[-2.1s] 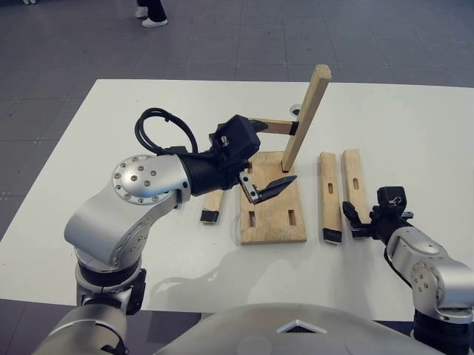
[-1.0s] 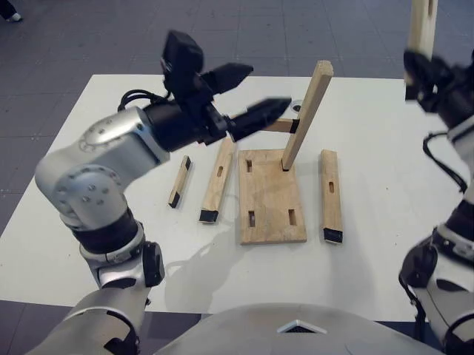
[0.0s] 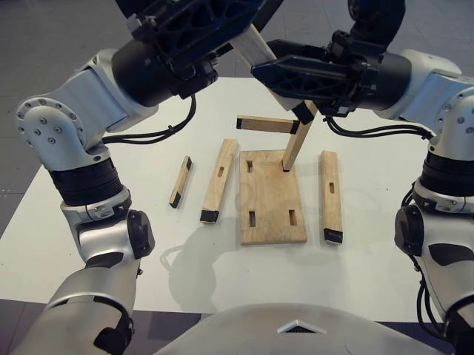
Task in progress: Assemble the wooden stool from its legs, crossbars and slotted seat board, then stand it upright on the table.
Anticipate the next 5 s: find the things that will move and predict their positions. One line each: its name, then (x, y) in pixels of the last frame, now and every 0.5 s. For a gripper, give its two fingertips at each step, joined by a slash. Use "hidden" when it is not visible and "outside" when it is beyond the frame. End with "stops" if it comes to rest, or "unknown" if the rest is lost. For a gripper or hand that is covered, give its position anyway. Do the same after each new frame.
wooden stool leg: (239, 35) (237, 33) (231, 37) (213, 52) (206, 52) (200, 52) (194, 56) (190, 82) (202, 114) (218, 121) (226, 127)
wooden crossbar with black ends: (268, 124) (268, 124) (268, 124) (268, 124) (268, 125) (268, 125) (270, 131) stops
slotted wooden seat board: (271, 197) (271, 197) (271, 197) (271, 197) (271, 197) (271, 197) (282, 201) (295, 204) stops
wooden stool leg: (330, 197) (330, 197) (330, 197) (330, 197) (330, 197) (330, 197) (335, 196) (343, 195) stops
left gripper: (285, 0)/(278, 0) (279, 0)/(271, 0) (270, 4)/(268, 4) (244, 21)/(259, 22) (239, 24)/(250, 30) (235, 27)/(244, 38) (232, 38)/(241, 51) (230, 81)/(238, 95) (236, 126)/(245, 138) (244, 128)/(255, 139) (251, 131)/(262, 143)
right gripper: (251, 70)/(264, 43) (251, 76)/(263, 47) (256, 79)/(266, 49) (284, 94)/(281, 61) (292, 186)/(288, 150) (299, 260)/(294, 222) (315, 260)/(306, 222) (332, 245)/(325, 208) (325, 227)/(321, 191) (319, 225)/(316, 188) (318, 224)/(314, 188)

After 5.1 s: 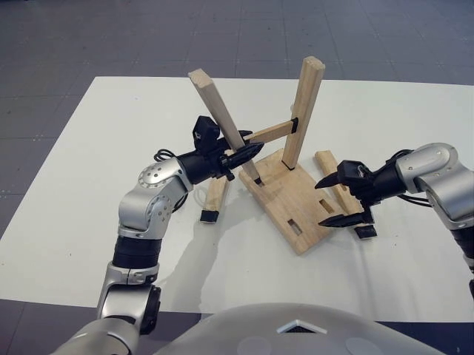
wooden stool leg: (227, 128) (228, 133) (230, 138) (230, 138) (231, 138) (232, 139) (235, 142) (237, 144) (239, 144) (242, 144) (244, 144)
wooden stool leg: (303, 113) (303, 113) (303, 113) (302, 114) (301, 116) (300, 117) (303, 120) (306, 121) (309, 122) (312, 123) (315, 124)
wooden crossbar with black ends: (270, 134) (270, 134) (270, 134) (269, 134) (267, 135) (267, 136) (268, 138) (271, 139) (273, 141) (276, 143) (279, 144)
slotted wooden seat board: (295, 200) (295, 200) (295, 200) (293, 202) (291, 204) (289, 205) (289, 207) (290, 209) (290, 209) stops
left gripper: (253, 132)/(264, 143) (251, 136)/(264, 146) (250, 141)/(264, 149) (250, 141)/(263, 151) (249, 142)/(263, 153) (250, 143)/(263, 155) (256, 147)/(266, 160) (261, 149)/(268, 162) (260, 150)/(270, 163) (258, 152)/(272, 163) (256, 153)/(273, 164)
right gripper: (318, 224)/(314, 188) (319, 228)/(313, 192) (320, 232)/(311, 195) (316, 231)/(308, 194) (312, 231)/(305, 193) (307, 227)/(302, 190) (272, 172)/(280, 142) (246, 122)/(258, 108) outside outside outside

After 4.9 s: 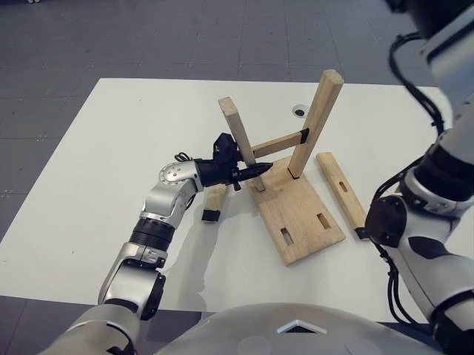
wooden stool leg: (244, 144) (245, 143) (243, 143) (237, 144) (239, 144) (243, 139) (247, 135) stops
wooden stool leg: (315, 124) (318, 124) (318, 125) (315, 128) (314, 128) (318, 125) (322, 122) stops
wooden crossbar with black ends: (278, 144) (281, 144) (280, 145) (276, 148) (276, 147) (280, 143) (285, 139) stops
left gripper: (256, 153)/(273, 164) (257, 152)/(274, 164) (255, 152)/(273, 164) (250, 154)/(269, 167) (248, 155)/(264, 170) (244, 153)/(256, 177) (241, 152)/(247, 183) (147, 47)/(181, 84) (147, 0)/(210, 0) (237, 0)/(290, 0) outside
right gripper: outside outside (343, 117)/(355, 113) (316, 125)/(328, 119) (313, 131)/(325, 126) (320, 133)/(331, 127) (326, 134)/(336, 128) (379, 123)/(393, 120) (318, 166)/(318, 152) (285, 214)/(287, 204) (281, 214)/(283, 203)

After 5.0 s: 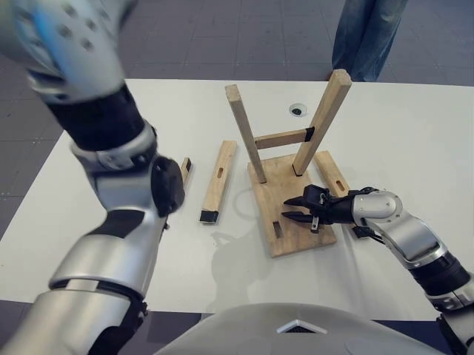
wooden stool leg: (247, 134) (248, 135) (248, 136) (248, 136) (248, 136) (231, 116) stops
wooden stool leg: (321, 122) (322, 123) (323, 123) (322, 125) (321, 126) (302, 113) (302, 109) stops
wooden crossbar with black ends: (284, 138) (285, 140) (285, 141) (285, 141) (284, 141) (267, 124) (267, 121) stops
slotted wooden seat board: (290, 205) (291, 206) (291, 207) (290, 207) (290, 207) (268, 191) (272, 188) stops
wooden crossbar with black ends: (181, 182) (181, 182) (181, 182) (181, 182) (181, 182) (181, 182) (181, 182) (181, 182) (169, 165) (140, 75) (225, 6)
left gripper: outside outside outside outside (148, 124)/(195, 129) (144, 121)/(190, 124) (150, 179)/(187, 182) (154, 192)/(180, 194) (161, 177)/(172, 177) (133, 92)/(150, 90) (225, 0)/(242, 1)
right gripper: (281, 214)/(283, 203) (281, 212)/(283, 201) (291, 221)/(294, 207) (310, 237)/(313, 219) (330, 254)/(332, 231) (295, 233)/(301, 215) (301, 196)/(311, 177) (297, 163)/(311, 142) (297, 143)/(312, 124) (310, 92)/(327, 78) outside

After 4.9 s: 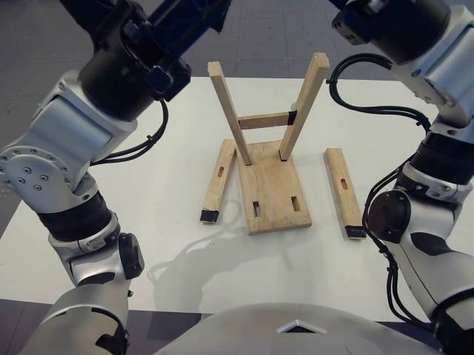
wooden stool leg: (344, 194) (344, 194) (344, 194) (344, 194) (344, 194) (344, 194) (344, 193) (346, 193) (347, 192) (350, 192) (356, 188)
wooden crossbar with black ends: (216, 4) (258, 13) (270, 14) (291, 36) (333, 91) (355, 140) (359, 158) (359, 157) (359, 155) (361, 159) (369, 163)
left gripper: (216, 0)/(234, 0) (258, 0)/(276, 4) (273, 0)/(290, 2) (269, 0)/(287, 0) (249, 0)/(268, 0) (246, 35)/(262, 33) (251, 58)/(263, 55) stops
right gripper: outside outside outside outside (338, 98)/(352, 94) (347, 126)/(359, 123) (353, 143)/(364, 141) (354, 141)/(365, 140) (354, 139)/(366, 138) (357, 143)/(368, 142) (366, 147)/(376, 146)

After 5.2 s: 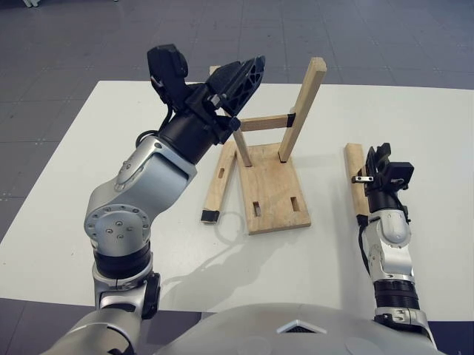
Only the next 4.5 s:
wooden stool leg: (359, 185) (344, 175) (341, 174) (343, 172) stops
wooden crossbar with black ends: (373, 164) (358, 149) (354, 149) (355, 148) (359, 145) stops
left gripper: (252, 60)/(264, 57) (262, 63)/(273, 60) (265, 64)/(276, 61) (265, 64)/(276, 61) (265, 64)/(276, 61) (266, 63)/(277, 61) (266, 62)/(277, 60) (265, 58)/(276, 56) (268, 56)/(279, 54) (270, 58)/(281, 56)
right gripper: (371, 147)/(380, 147) (354, 135)/(363, 135) (350, 135)/(359, 135) (353, 133)/(361, 132) (355, 130)/(367, 129) (371, 79)/(402, 80) (384, 28)/(426, 32) (367, 82)/(394, 82) (359, 66)/(389, 68) outside

